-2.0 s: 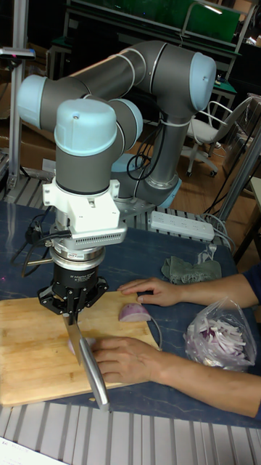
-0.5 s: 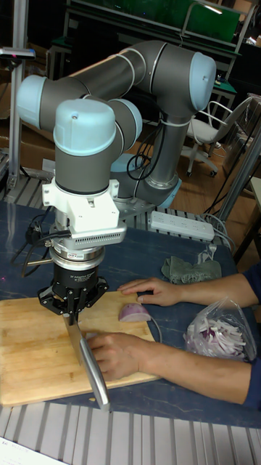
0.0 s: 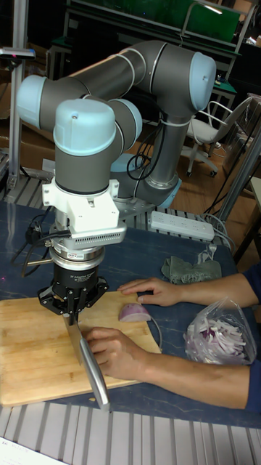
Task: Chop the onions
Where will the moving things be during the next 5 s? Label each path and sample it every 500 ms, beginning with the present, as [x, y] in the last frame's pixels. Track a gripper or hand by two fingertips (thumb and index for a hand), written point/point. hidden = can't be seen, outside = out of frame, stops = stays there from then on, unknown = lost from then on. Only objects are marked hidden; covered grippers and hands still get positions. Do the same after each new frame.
red onion piece: [90, 344] [89, 345] [88, 346] [86, 346] [84, 347] stops
human hand on the right: [92, 335]/[83, 337] [93, 336]/[84, 339] [94, 338]/[84, 340] [94, 338]/[84, 340] [93, 337]/[82, 337] [100, 338]/[88, 337] [107, 338]/[94, 337] [135, 348]/[121, 360] [164, 358]/[147, 382] stops

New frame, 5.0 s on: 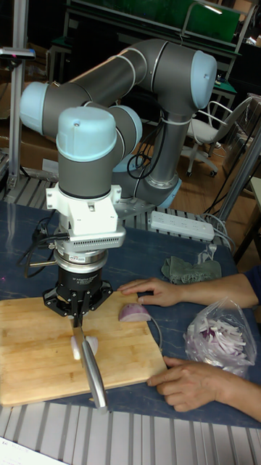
steel cleaver knife: [86, 355] [85, 359] [84, 362] [83, 359] [85, 355] [84, 356] [84, 360] [84, 364] [84, 364] [85, 359] [86, 355]
black two-finger gripper: [75, 327]/[80, 326] [75, 332]/[80, 331] [74, 336]/[79, 335] [73, 332]/[77, 331] [75, 327]/[80, 326] [75, 327]/[80, 327] [75, 331]/[80, 331] [75, 336]/[80, 336] [76, 336]/[81, 336] [77, 331]/[82, 330] [78, 325]/[83, 325]

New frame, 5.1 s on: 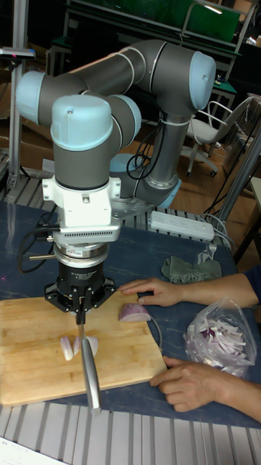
steel cleaver knife: [86, 354] [81, 355] [75, 356] [72, 356] [74, 355] [75, 356] [76, 358] [76, 359] [75, 359] [74, 359] [74, 361]
black two-finger gripper: [79, 324]/[84, 324] [76, 325]/[81, 325] [73, 326]/[78, 326] [72, 326]/[77, 326] [73, 325]/[78, 325] [75, 327]/[80, 327] [75, 328]/[80, 329] [75, 330]/[80, 330] [74, 329]/[79, 329] [73, 329]/[78, 329] [73, 332]/[78, 332]

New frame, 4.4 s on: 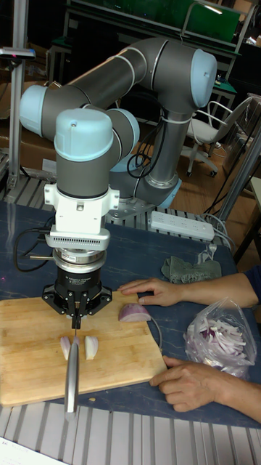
steel cleaver knife: [74, 358] [74, 361] [74, 364] [74, 359] [75, 353] [83, 356] [91, 360] [96, 363] [99, 368] [100, 369] [97, 369]
black two-finger gripper: [73, 329]/[78, 329] [73, 331]/[78, 332] [73, 334]/[78, 335] [74, 330]/[79, 330] [74, 323]/[79, 324] [80, 326]/[85, 327] [86, 329]/[91, 329] [91, 333]/[96, 333] [95, 337]/[100, 338] [95, 339]/[100, 340] [93, 339]/[97, 340]

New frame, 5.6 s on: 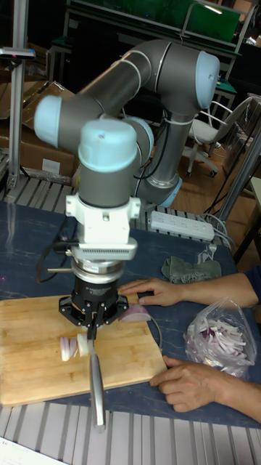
steel cleaver knife: [94, 369] [91, 367] [88, 365] [89, 367] [89, 368] [89, 369] [86, 366] [85, 361] [90, 356] [94, 350] [97, 346]
black two-finger gripper: [89, 339]/[94, 340] [86, 337]/[91, 337] [83, 335]/[88, 335] [84, 337]/[89, 337] [84, 338]/[89, 338] [84, 338]/[89, 338] [80, 336]/[85, 336] [79, 332]/[83, 332] [81, 329]/[86, 328] [84, 326]/[89, 325] [85, 327]/[89, 325]

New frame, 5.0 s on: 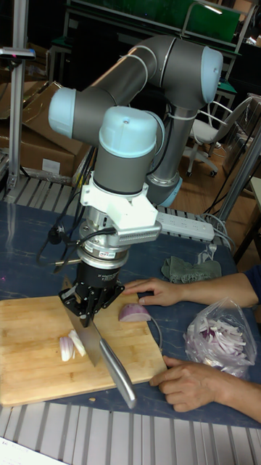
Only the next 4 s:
steel cleaver knife: [97, 346] [97, 347] [98, 348] [98, 349] [98, 351] [98, 353] [98, 355] [95, 334] [79, 336]
black two-finger gripper: [85, 327]/[89, 325] [85, 330]/[89, 328] [85, 332]/[90, 330] [85, 334]/[90, 332] [85, 335]/[90, 333] [85, 337]/[90, 335] [85, 340]/[90, 338] [82, 316]/[86, 314] [66, 312]/[72, 310]

